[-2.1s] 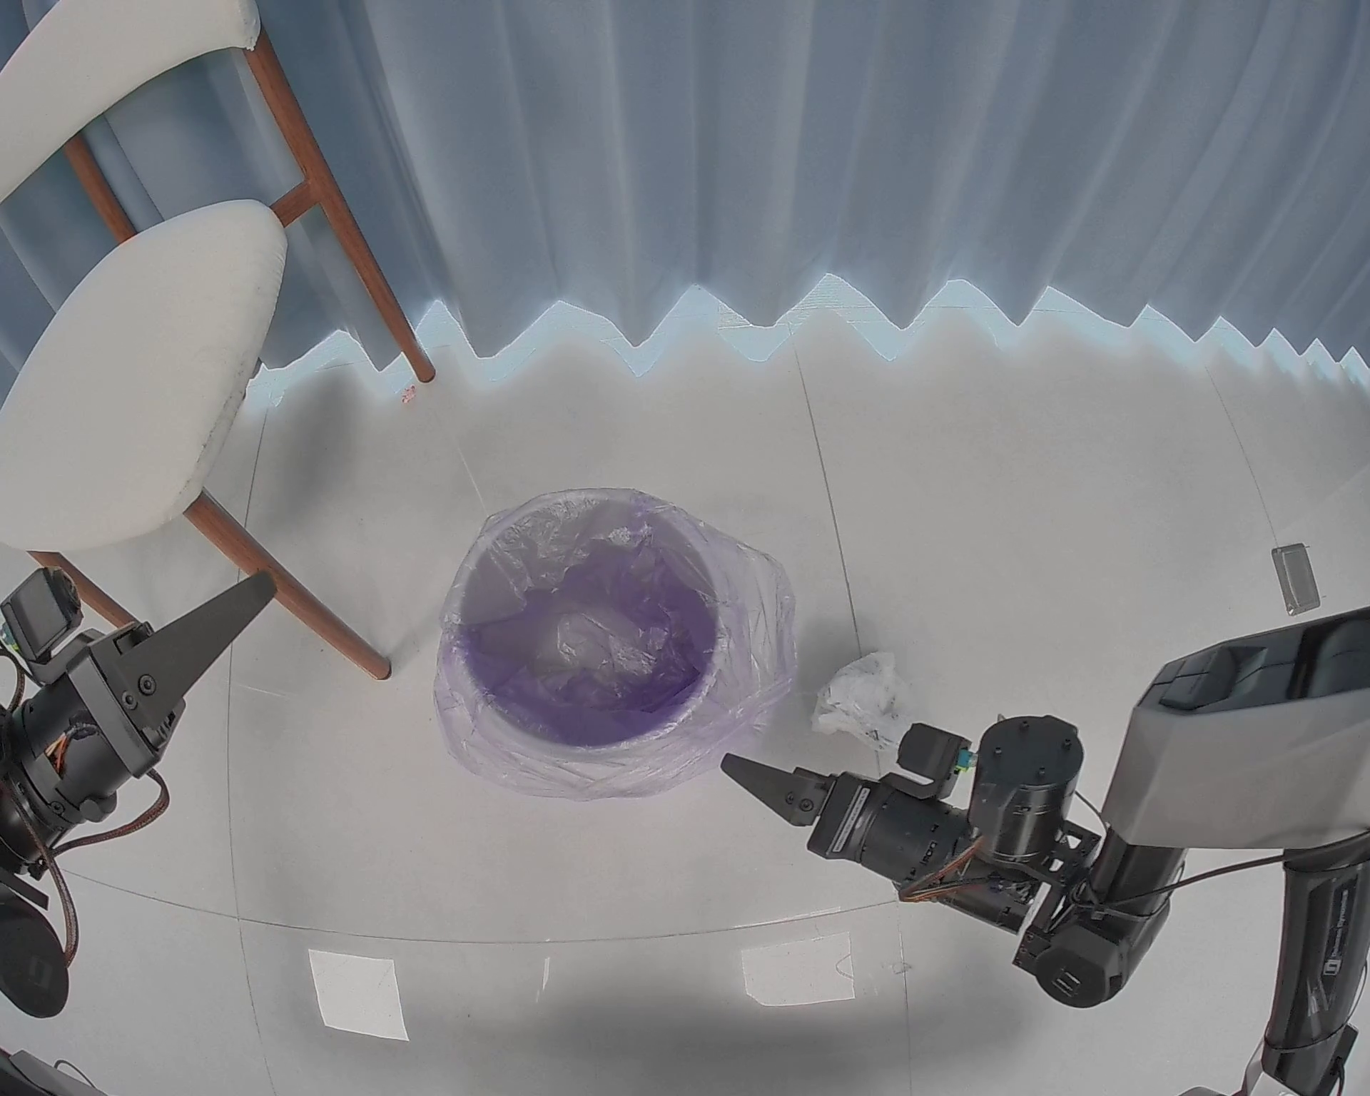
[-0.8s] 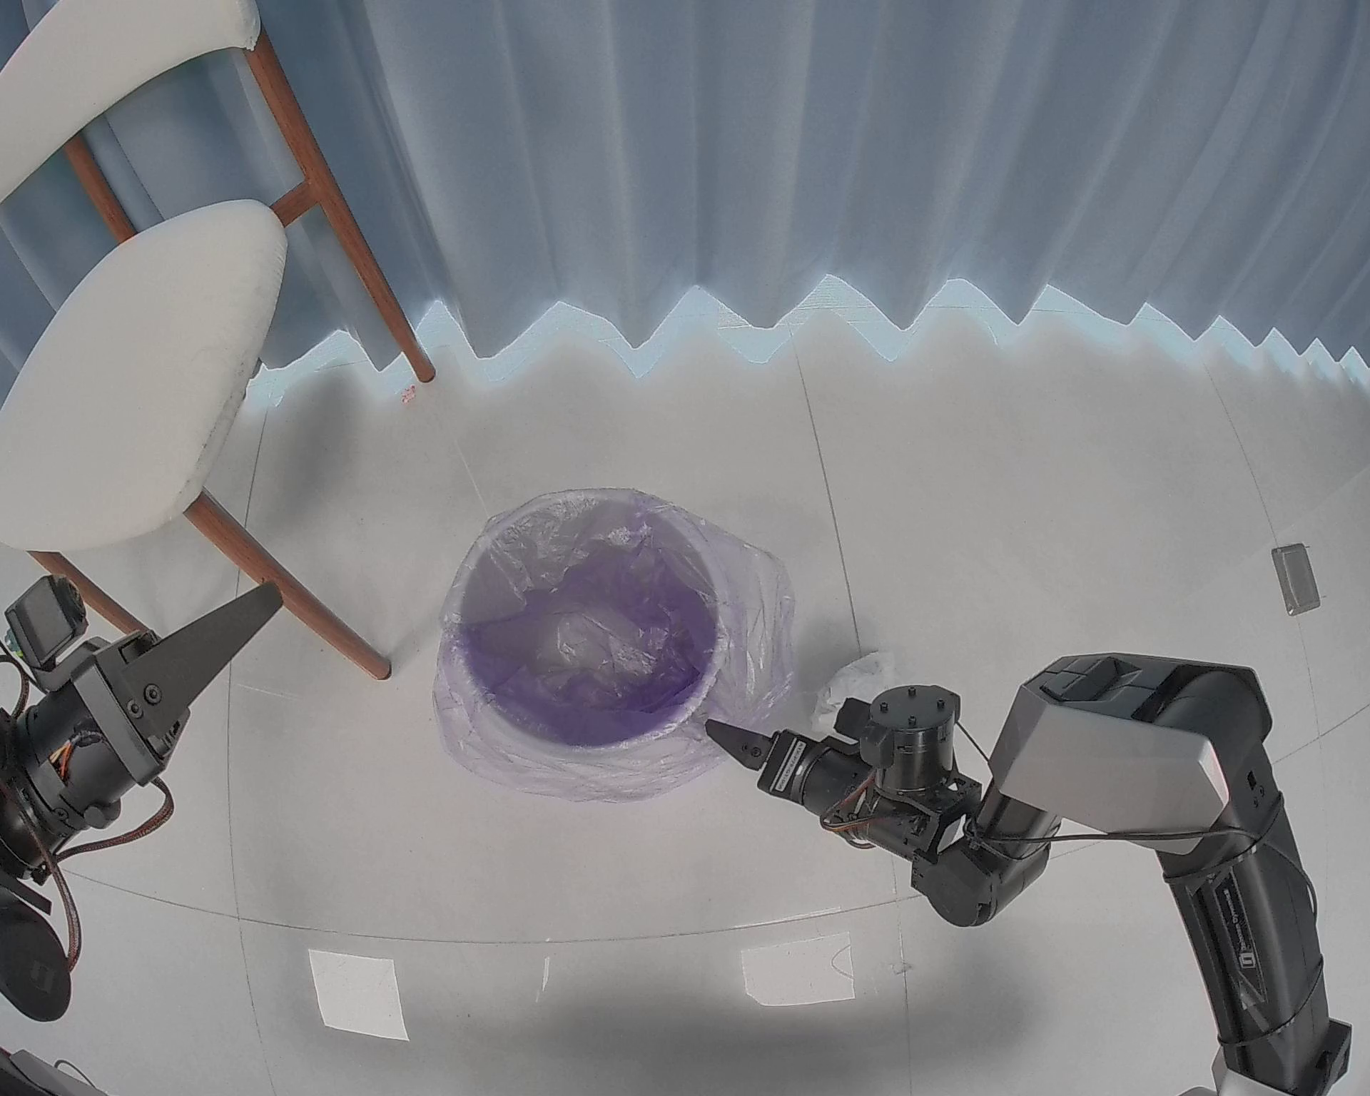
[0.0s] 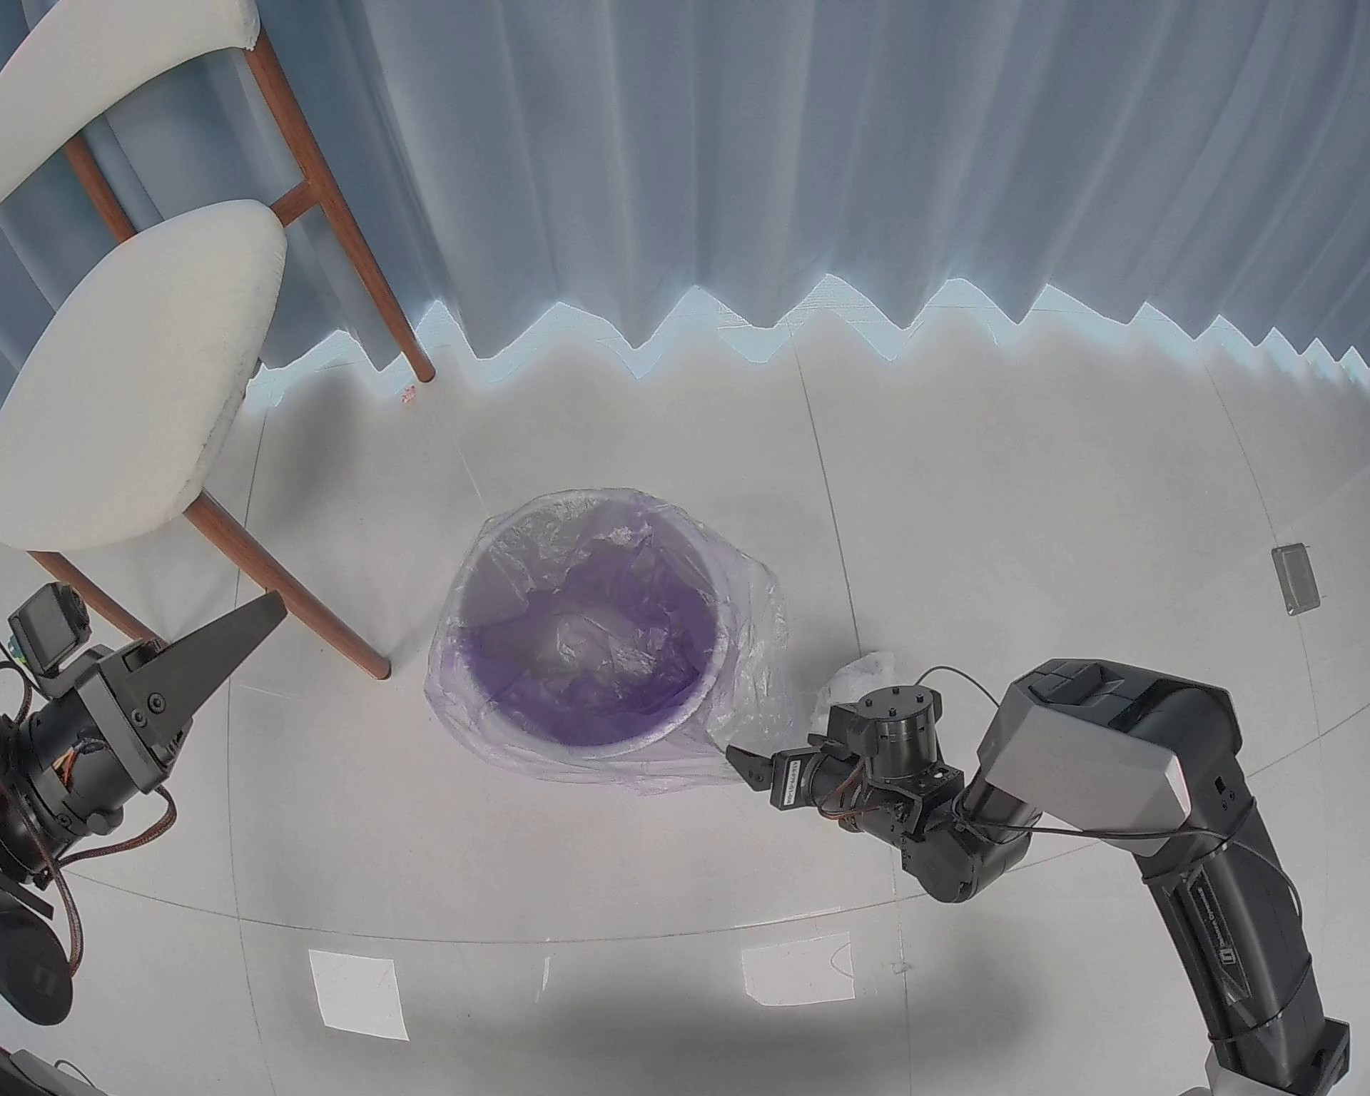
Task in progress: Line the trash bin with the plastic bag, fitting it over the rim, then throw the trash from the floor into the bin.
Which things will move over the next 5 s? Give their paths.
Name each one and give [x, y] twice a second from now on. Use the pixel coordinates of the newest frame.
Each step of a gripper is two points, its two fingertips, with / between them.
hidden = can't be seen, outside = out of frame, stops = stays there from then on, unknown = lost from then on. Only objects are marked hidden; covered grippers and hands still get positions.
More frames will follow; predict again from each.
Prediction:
round trash bin: [589, 623] [589, 623] [589, 623] [589, 623] [589, 623] [589, 623] [590, 632] [596, 682] [600, 733] [602, 745] [617, 769]
purple plastic bag: [604, 642] [604, 642] [604, 642] [604, 642] [604, 642] [604, 642] [605, 649] [610, 691] [612, 739] [605, 755] [605, 789]
robot's left gripper: [273, 597]/[271, 607] [278, 608]/[277, 618] [299, 626]/[304, 632] [307, 642]/[314, 646] [298, 622]/[318, 644] [300, 635]/[322, 659] [299, 642]/[321, 667] [288, 649]/[311, 679] [306, 679]/[335, 732] [321, 695]/[349, 755] [339, 706]/[366, 772]
robot's right gripper: [733, 754]/[811, 744] [749, 742]/[828, 734] [756, 749]/[830, 744] [748, 748]/[818, 747] [762, 748]/[832, 746] [708, 713]/[786, 728] [684, 635]/[773, 672] [697, 686]/[787, 716] [680, 740]/[776, 756] [703, 771]/[735, 775] [737, 749]/[751, 750]

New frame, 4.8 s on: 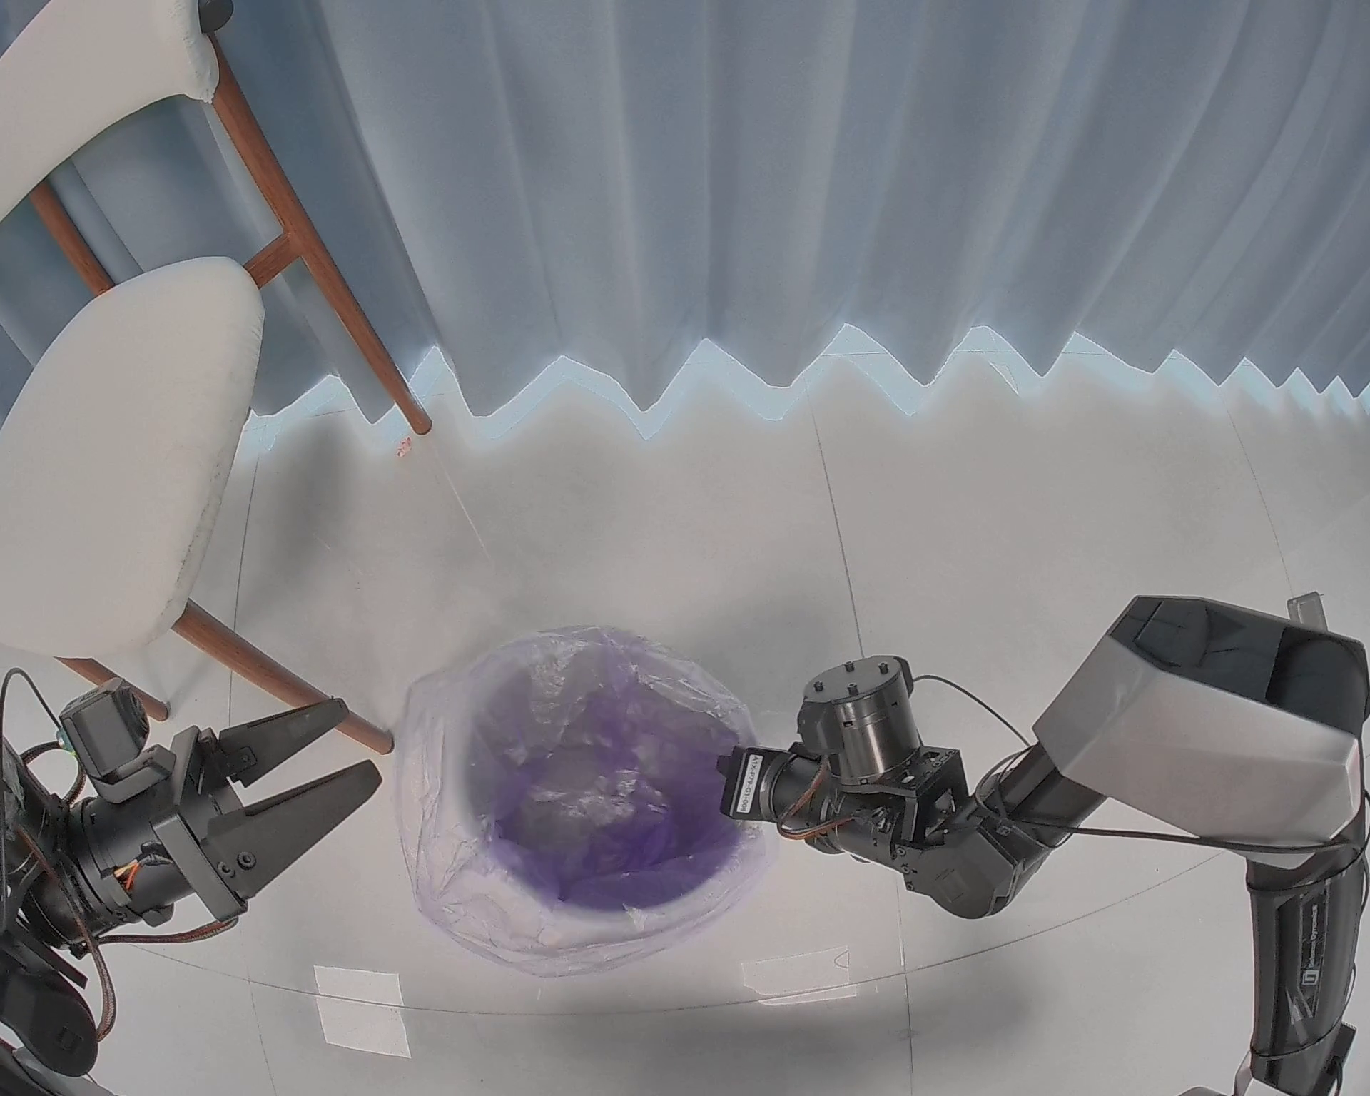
round trash bin: [604, 777] [638, 756] [685, 753] [666, 765] [652, 769] [651, 758] [653, 747] [671, 750] [684, 762] [693, 788] [698, 801]
purple plastic bag: [584, 796] [636, 777] [668, 783] [653, 792] [645, 796] [648, 787] [650, 778] [669, 780] [686, 778] [702, 783] [706, 796]
robot's left gripper: [338, 706]/[365, 772] [337, 712]/[364, 752] [332, 692]/[347, 654] [410, 788]/[433, 745] [437, 788]/[439, 784] [426, 774]/[427, 771] [405, 781]/[428, 736] [334, 666]/[347, 628] [392, 737]/[470, 729] [462, 726]/[584, 771] [482, 752]/[606, 790]
robot's right gripper: [726, 764]/[739, 766] [765, 716]/[778, 715] [814, 682]/[824, 684] [796, 686]/[806, 687] [787, 690]/[797, 690] [795, 663]/[803, 666] [799, 661]/[807, 664] [808, 672]/[818, 674] [817, 670]/[829, 671] [819, 697]/[832, 694] [812, 713]/[826, 710]

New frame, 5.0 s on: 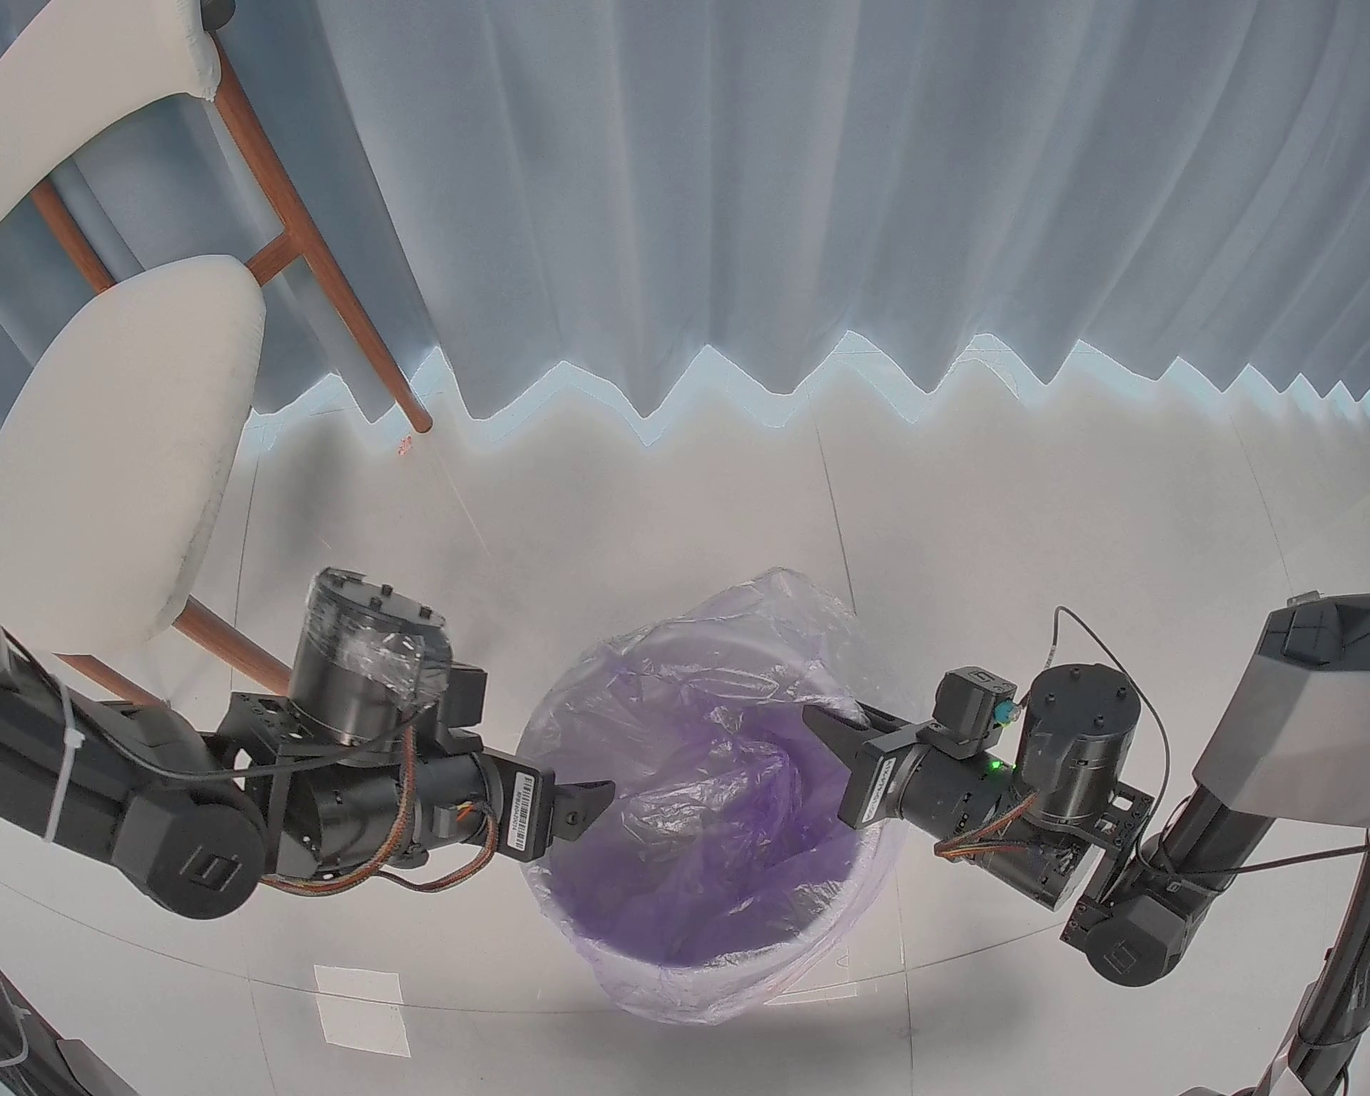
round trash bin: [698, 801] [700, 801] [655, 776] [593, 747] [520, 708] [516, 708] [529, 717] [514, 685] [515, 708] [520, 732] [537, 701]
purple plastic bag: [706, 796] [709, 792] [666, 778] [616, 753] [556, 712] [553, 712] [565, 721] [548, 704] [547, 714] [551, 731] [556, 711]
robot's left gripper: [482, 752]/[606, 790] [562, 747]/[577, 751] [536, 738]/[551, 741] [459, 696]/[471, 697] [377, 664]/[385, 664] [391, 672]/[398, 672] [390, 665]/[398, 665] [371, 636]/[378, 634] [372, 649]/[380, 648] [371, 670]/[378, 669] [388, 652]/[398, 650]
robot's right gripper: [812, 713]/[826, 710] [807, 712]/[821, 709] [757, 732]/[853, 704] [788, 658]/[862, 651] [820, 638]/[876, 648] [763, 697]/[820, 706] [782, 723]/[785, 723] [790, 726]/[793, 726] [793, 724]/[798, 725] [806, 703]/[856, 710] [927, 598]/[979, 620]

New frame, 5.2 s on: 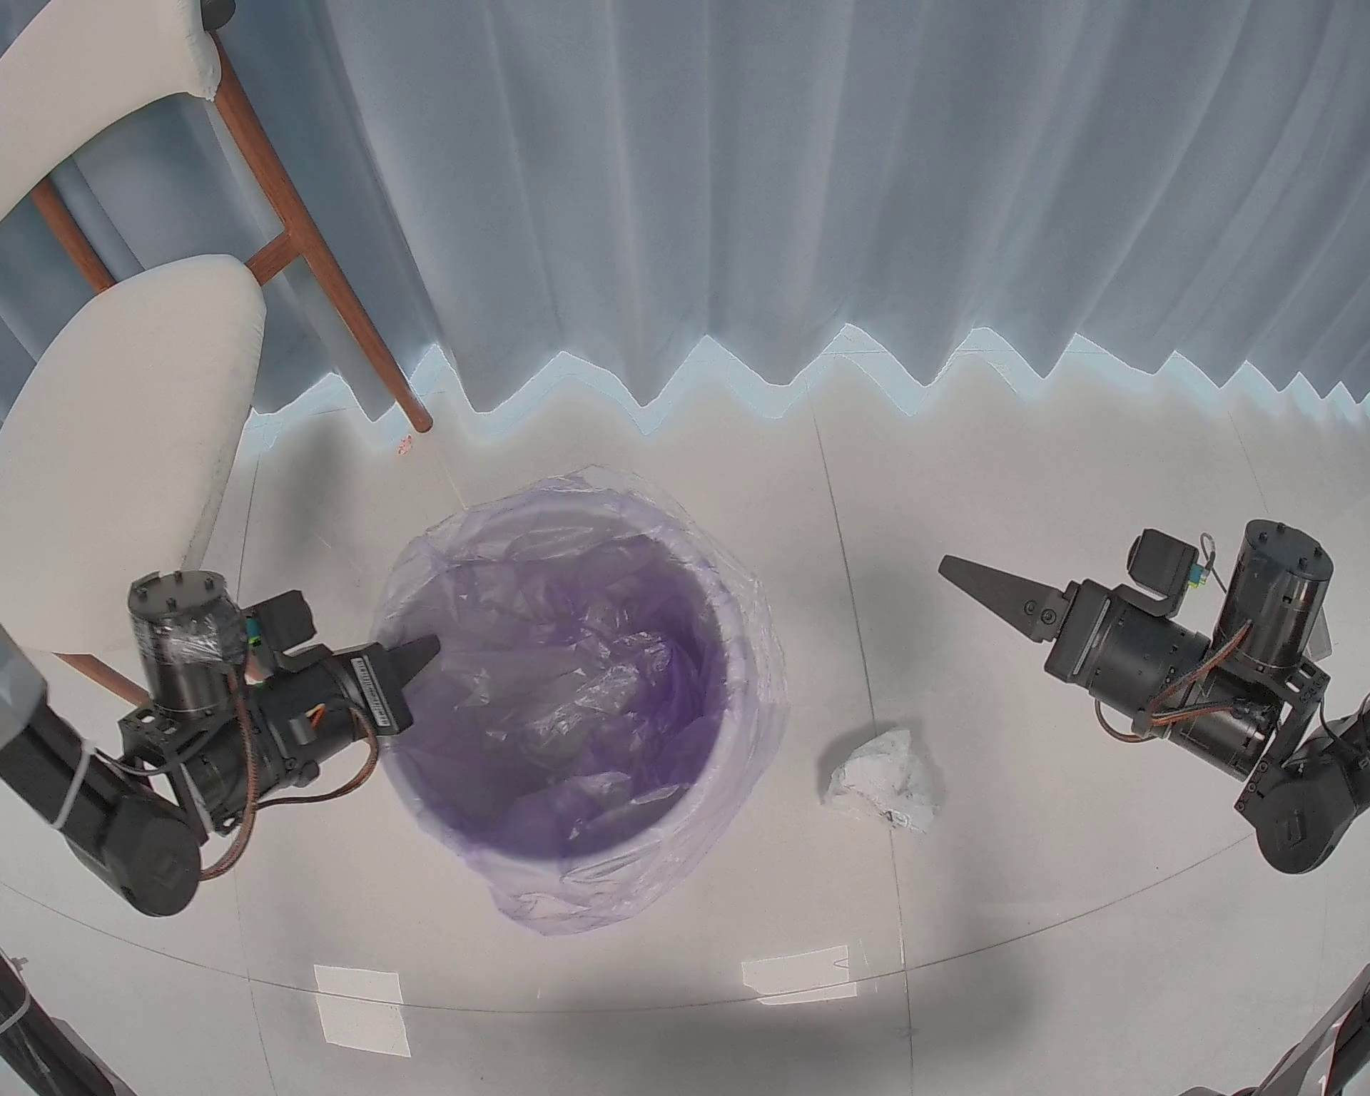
round trash bin: [569, 689] [614, 731] [639, 766] [635, 781] [630, 777] [596, 762] [538, 745] stops
purple plastic bag: [580, 698] [620, 737] [643, 769] [638, 783] [634, 777] [603, 763] [552, 746] stops
crumpled white trash: [882, 777] [882, 777] [882, 777] [882, 777] [880, 774] [854, 764] [811, 756] stops
robot's left gripper: [424, 646]/[435, 643] [499, 687]/[510, 686] [514, 726]/[526, 725] [451, 714]/[543, 711] [343, 558]/[428, 553] [271, 491]/[341, 481] [249, 486]/[315, 477] [253, 487]/[317, 480] [254, 493]/[318, 488] stops
robot's right gripper: [949, 573]/[1000, 595] [964, 553]/[1014, 576] [963, 554]/[1012, 577] [957, 564]/[1008, 587] [918, 599]/[982, 626] [870, 637]/[945, 660] [799, 704]/[880, 710] [767, 742]/[847, 745] [761, 768]/[840, 769] [756, 756]/[836, 759] [760, 757]/[835, 762]

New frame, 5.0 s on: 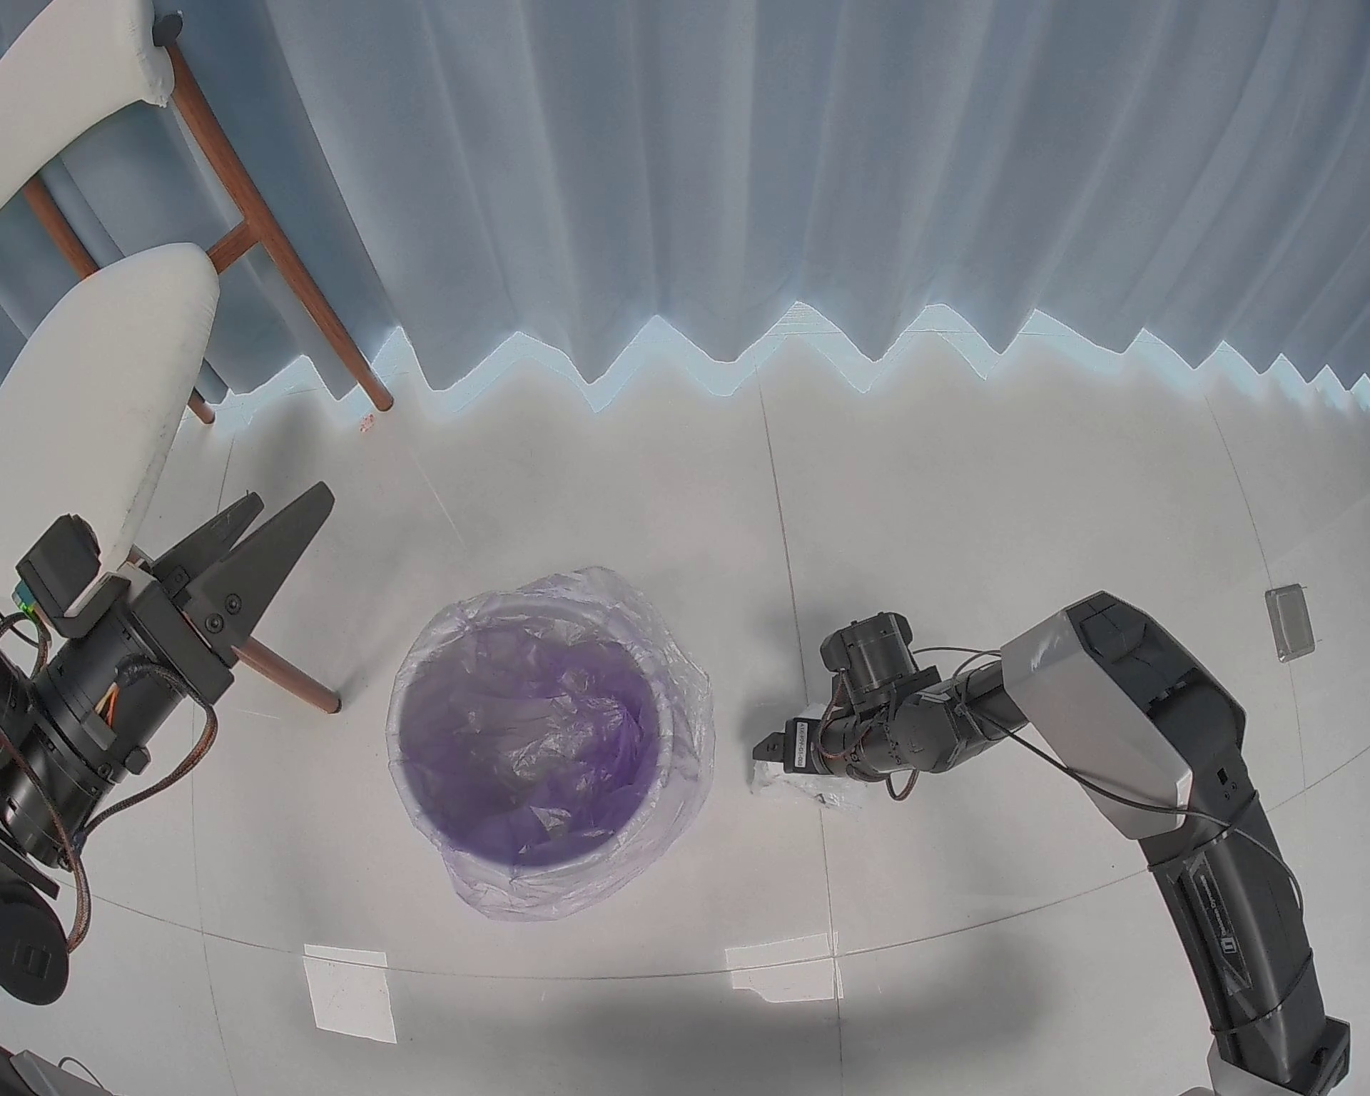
crumpled white trash: [807, 756] [807, 751] [787, 690] [766, 629] [681, 638] [579, 665] [525, 690] [541, 715] [557, 739] [567, 753] [567, 753]
robot's left gripper: [255, 501]/[321, 497] [253, 498]/[318, 495] [250, 496]/[314, 493] [252, 497]/[316, 495] [251, 495]/[315, 493] [251, 499]/[315, 500] [253, 503]/[316, 508] [252, 503]/[316, 507] [253, 504]/[316, 510] [250, 505]/[313, 512] [213, 507]/[286, 535]
robot's right gripper: [760, 757]/[835, 762] [797, 759]/[805, 759] [817, 735]/[826, 737] [793, 646]/[803, 645] [630, 661]/[641, 655] [509, 683]/[520, 679] [488, 733]/[531, 714] [458, 728]/[560, 684] [458, 714]/[561, 671] [540, 659]/[654, 620] [920, 529]/[1015, 512]

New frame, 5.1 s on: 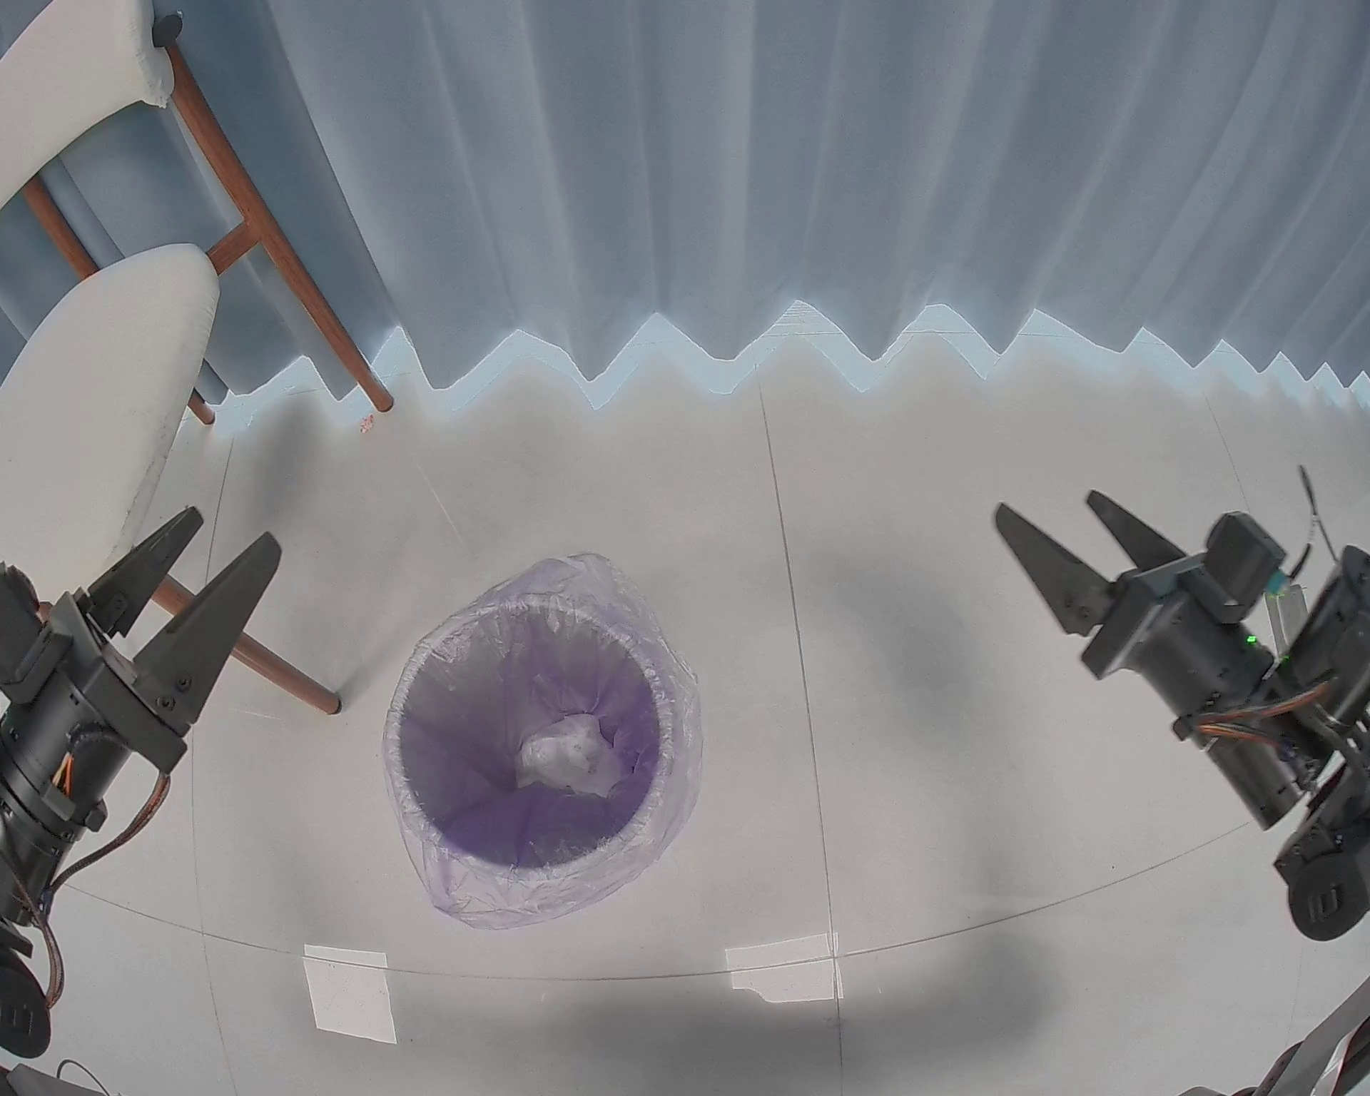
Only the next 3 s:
robot's left gripper: [193, 516]/[265, 547] [105, 670]/[173, 726] [109, 898]/[199, 976] [70, 919]/[168, 975] stops
robot's right gripper: [1006, 521]/[1092, 510] [1213, 555]/[1280, 549] [1260, 765]/[1324, 732] [1252, 940]/[1324, 895] [1287, 918]/[1361, 870] stops

